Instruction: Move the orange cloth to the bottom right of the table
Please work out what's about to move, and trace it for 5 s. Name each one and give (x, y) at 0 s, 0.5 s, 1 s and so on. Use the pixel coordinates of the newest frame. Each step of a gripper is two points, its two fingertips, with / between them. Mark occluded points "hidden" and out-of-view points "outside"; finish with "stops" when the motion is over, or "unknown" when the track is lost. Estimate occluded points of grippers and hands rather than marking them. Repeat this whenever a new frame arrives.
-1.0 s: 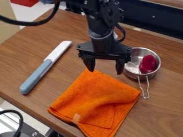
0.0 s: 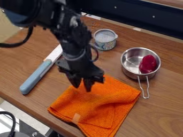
orange cloth: (95, 103) (95, 103) (96, 101) (89, 89) (83, 88) (83, 98) (97, 105) (114, 111) (116, 114) (113, 117) (112, 117)
black robot gripper: (77, 87)/(88, 91) (89, 102)/(93, 103) (93, 102)/(96, 103) (86, 91)/(88, 92) (79, 89)/(82, 90) (79, 99)/(82, 99) (94, 107)/(97, 107) (112, 113)/(115, 114) (109, 107)/(122, 109) (101, 98)/(125, 102) (87, 81)/(114, 84)

